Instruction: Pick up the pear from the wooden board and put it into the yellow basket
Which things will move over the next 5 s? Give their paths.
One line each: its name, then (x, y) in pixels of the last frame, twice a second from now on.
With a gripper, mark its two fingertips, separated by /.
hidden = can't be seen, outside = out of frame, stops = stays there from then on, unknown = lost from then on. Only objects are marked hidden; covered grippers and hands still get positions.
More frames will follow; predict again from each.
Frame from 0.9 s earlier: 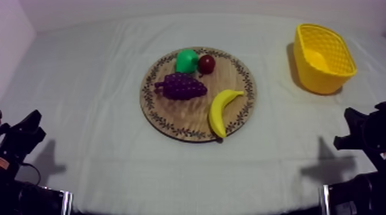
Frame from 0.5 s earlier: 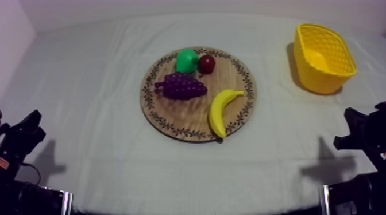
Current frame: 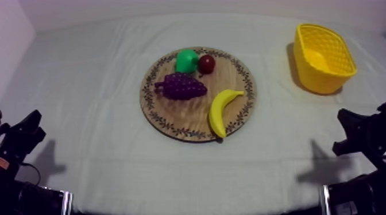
robot's right gripper: (345, 111)/(345, 111) (337, 101)/(337, 100) (311, 53)/(311, 53) (257, 3)/(257, 3) outside (186, 2)/(192, 2) (175, 16)/(201, 12) (170, 32)/(200, 26) (174, 56)/(200, 49) (173, 66)/(198, 58) (173, 66)/(199, 59)

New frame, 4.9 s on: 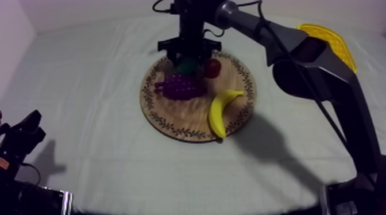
green pear: (188, 63) (187, 62) (188, 62) (215, 42) (241, 23) (268, 3) (311, 10) (329, 31) (318, 58) (312, 60) (311, 60)
red cherry: (212, 68) (209, 65) (206, 64) (201, 64) (197, 63) (193, 63) (199, 61) (196, 62) (191, 63) stops
robot's right gripper: (173, 65)/(199, 58) (175, 66)/(197, 59) (176, 62)/(196, 55) (180, 49)/(202, 42) (206, 16)/(230, 12) (257, 4)/(279, 3) (303, 8)/(322, 11) (323, 27)/(341, 30) (314, 46)/(339, 48) (324, 24)/(351, 28) (341, 9)/(359, 13)

